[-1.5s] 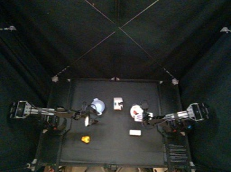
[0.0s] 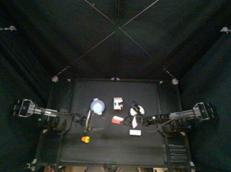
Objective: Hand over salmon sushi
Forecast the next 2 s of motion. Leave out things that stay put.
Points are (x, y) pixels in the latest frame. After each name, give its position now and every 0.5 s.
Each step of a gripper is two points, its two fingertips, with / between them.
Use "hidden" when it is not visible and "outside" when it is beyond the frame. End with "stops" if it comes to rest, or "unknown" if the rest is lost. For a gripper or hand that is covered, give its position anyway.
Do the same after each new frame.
salmon sushi: (117, 120) (115, 122) (113, 124) stops
left gripper: (104, 129)/(106, 118) (108, 129)/(109, 119) (111, 130)/(112, 120) (111, 128)/(112, 121) (111, 127)/(112, 122)
right gripper: (119, 123)/(120, 120) (117, 125)/(118, 121) (115, 126)/(116, 123) stops

